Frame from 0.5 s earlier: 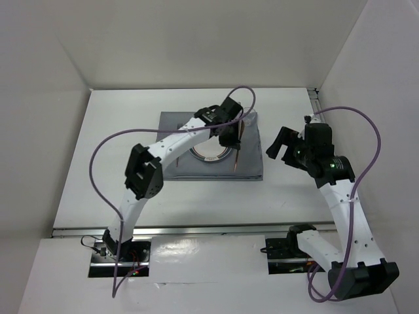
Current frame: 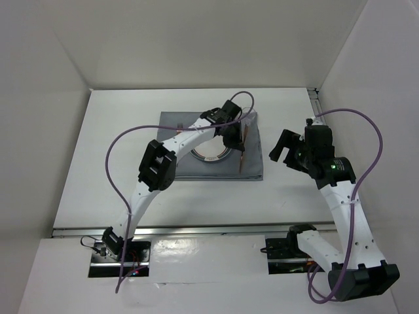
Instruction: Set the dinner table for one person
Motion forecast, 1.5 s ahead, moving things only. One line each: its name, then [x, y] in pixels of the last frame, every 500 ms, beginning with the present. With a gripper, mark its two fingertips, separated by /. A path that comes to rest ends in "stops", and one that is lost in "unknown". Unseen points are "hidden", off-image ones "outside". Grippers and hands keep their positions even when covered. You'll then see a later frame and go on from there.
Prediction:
robot's left gripper: [243, 150]/[243, 150] [245, 152]/[245, 152] [242, 149]/[248, 147] [233, 135]/[243, 135]
robot's right gripper: [271, 154]/[293, 162] [271, 154]/[293, 162] [270, 155]/[292, 163] [273, 145]/[295, 154]

